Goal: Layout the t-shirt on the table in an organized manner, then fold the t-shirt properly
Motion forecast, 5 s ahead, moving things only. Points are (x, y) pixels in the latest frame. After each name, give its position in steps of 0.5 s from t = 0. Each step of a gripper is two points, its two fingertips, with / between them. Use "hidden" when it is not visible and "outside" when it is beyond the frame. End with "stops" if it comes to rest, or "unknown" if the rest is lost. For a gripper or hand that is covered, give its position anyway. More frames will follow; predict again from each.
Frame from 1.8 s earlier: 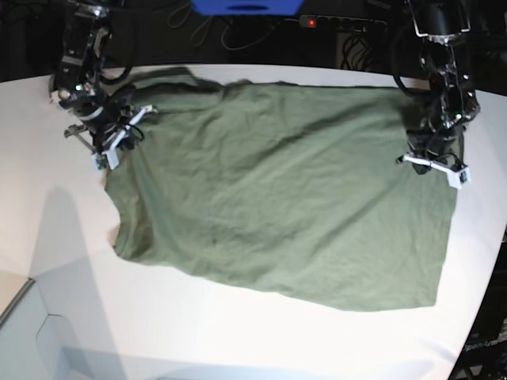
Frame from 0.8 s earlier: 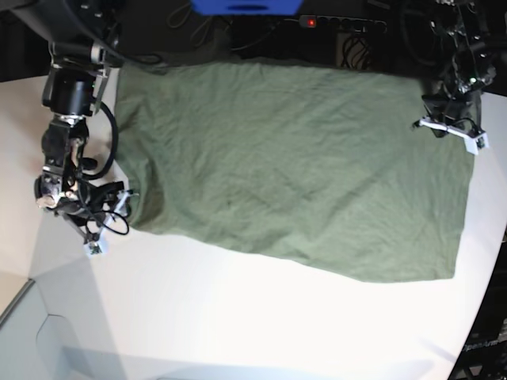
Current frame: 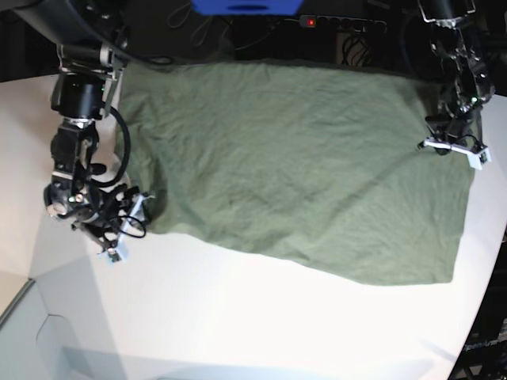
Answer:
green t-shirt: (299, 164) (301, 164) (306, 163) (314, 163) (322, 163) (322, 163) (322, 163) (315, 164) (296, 179) (295, 176) (294, 174)
robot's left gripper: (437, 150)/(437, 150) (437, 151)/(437, 151) (436, 151)/(436, 151) (436, 151)/(436, 151) (436, 151)/(436, 152) (436, 151)/(436, 152) (436, 152)/(436, 152) (436, 152)/(436, 152) (436, 151)/(436, 151) (431, 153)/(431, 153) (458, 181)/(458, 181)
robot's right gripper: (147, 225)/(126, 232) (163, 223)/(151, 228) (133, 256)/(130, 257) (209, 165)/(206, 168) (255, 114)/(246, 136) (179, 205)/(164, 221) (203, 195)/(189, 208) (205, 206)/(203, 207) (146, 314)/(144, 315) (155, 327)/(129, 333) (192, 241)/(162, 252)

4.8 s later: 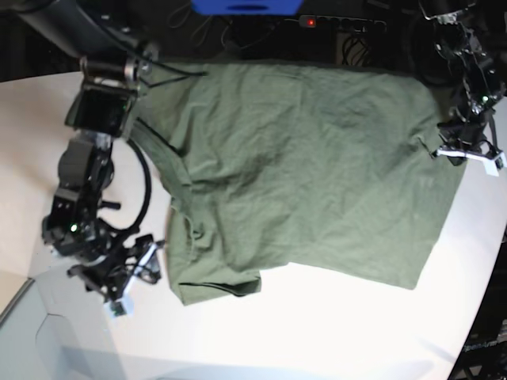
green t-shirt: (295, 174) (294, 174) (294, 174) (293, 174) (295, 174) (295, 177) (287, 182) (283, 182) (279, 185) (273, 190) (272, 191)
robot's left gripper: (451, 165)/(451, 165) (445, 198)/(445, 198) (469, 190)/(469, 190) (460, 199)/(460, 199) (457, 173)/(456, 173) (451, 190)/(451, 190) (399, 243)/(398, 243) (435, 232)/(435, 232) (453, 156)/(453, 156) (456, 130)/(455, 131) (449, 154)/(449, 154)
robot's right gripper: (155, 283)/(124, 291) (221, 216)/(218, 218) (169, 218)/(168, 219) (123, 252)/(122, 252) (192, 188)/(191, 189) (183, 218)/(182, 218) (125, 263)/(125, 263) (137, 279)/(137, 279) (166, 259)/(166, 259) (112, 264)/(112, 264) (115, 272)/(114, 272)

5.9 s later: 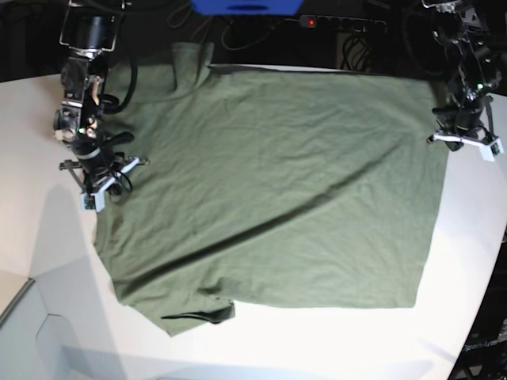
robot's left gripper: (451, 152)/(451, 152) (450, 149)/(450, 149) (440, 122)/(430, 128) (447, 144)/(439, 150) (455, 151)/(445, 157) (473, 120)/(458, 127) (466, 91)/(447, 100) (459, 94)/(440, 103) (453, 99)/(446, 103) (449, 105)/(448, 106) (444, 108)/(443, 108)
robot's right gripper: (119, 186)/(119, 186) (106, 208)/(105, 208) (118, 175)/(117, 175) (122, 166)/(121, 166) (116, 166)/(116, 166) (114, 161)/(113, 161) (129, 126)/(116, 127) (130, 126)/(116, 127) (130, 121)/(117, 122) (142, 94)/(110, 97) (147, 80)/(116, 82)

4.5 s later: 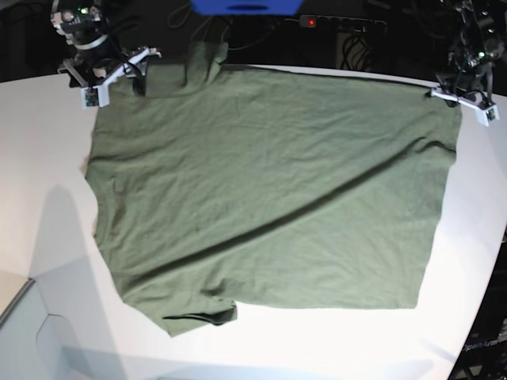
green t-shirt: (265, 190) (265, 190) (265, 190) (263, 189) (262, 191) (258, 211) (257, 219) (258, 223) (258, 226) stops
robot's left gripper: (449, 105)/(448, 105) (444, 108)/(443, 108) (444, 108)/(443, 108) (443, 108)/(442, 108) (448, 129)/(447, 129) (452, 160)/(451, 161) (453, 177)/(452, 177) (449, 180)/(448, 180) (445, 188)/(444, 189) (446, 207)/(445, 207) (442, 200)/(441, 200)
robot's right gripper: (141, 96)/(110, 99) (147, 80)/(116, 82) (149, 74)/(119, 75) (132, 84)/(131, 84) (125, 110)/(123, 110) (115, 155)/(113, 156) (120, 175)/(118, 175) (121, 199)/(119, 199) (124, 207)/(122, 207) (129, 215)/(127, 215) (137, 231)/(135, 231)

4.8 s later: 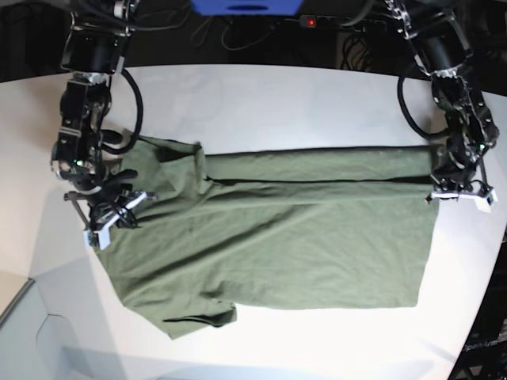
green t-shirt: (258, 229) (258, 229) (258, 229) (258, 229) (258, 229) (258, 229) (264, 217) (261, 202) (258, 218) (254, 223) (253, 224)
robot's left gripper: (442, 201)/(441, 201) (442, 200)/(441, 200) (459, 198)/(439, 217) (452, 166)/(432, 183) (448, 165)/(437, 174) (441, 167)/(440, 168) (450, 154)/(448, 155) (465, 171)/(463, 172) (473, 193)/(472, 194) (460, 205)/(458, 205) (464, 221)/(463, 222)
robot's right gripper: (128, 226)/(127, 225) (140, 229)/(139, 229) (128, 237)/(104, 237) (107, 207)/(83, 205) (93, 200)/(70, 197) (104, 191)/(83, 187) (99, 175)/(97, 175) (86, 156)/(84, 156) (71, 172)/(69, 173) (67, 202)/(64, 203) (67, 210)/(65, 212)

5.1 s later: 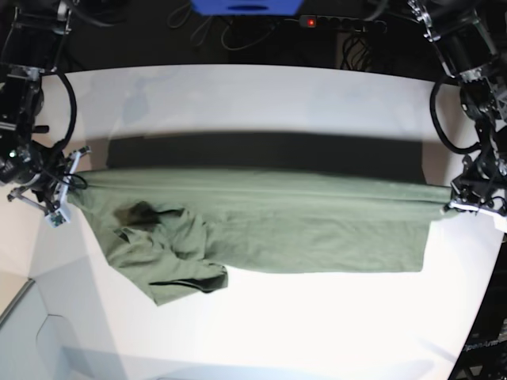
green t-shirt: (253, 224) (255, 203) (257, 181) (256, 168) (251, 166) (246, 164) (243, 163) stops
robot's left gripper: (460, 210)/(459, 211) (461, 178)/(459, 179) (457, 141)/(456, 142) (455, 126)/(453, 126) (454, 122)/(452, 123) (465, 116)/(441, 128) (502, 148)/(476, 168) (472, 214)/(448, 237) (422, 252)/(392, 265) (413, 249)/(386, 256) (404, 251)/(396, 253)
robot's right gripper: (70, 193)/(68, 194) (69, 164)/(66, 165) (95, 99)/(93, 100) (86, 95)/(84, 96) (96, 86)/(82, 91) (70, 96)/(52, 99) (50, 119)/(32, 121) (46, 112)/(19, 111) (22, 100)/outside outside (42, 212)/(15, 210)

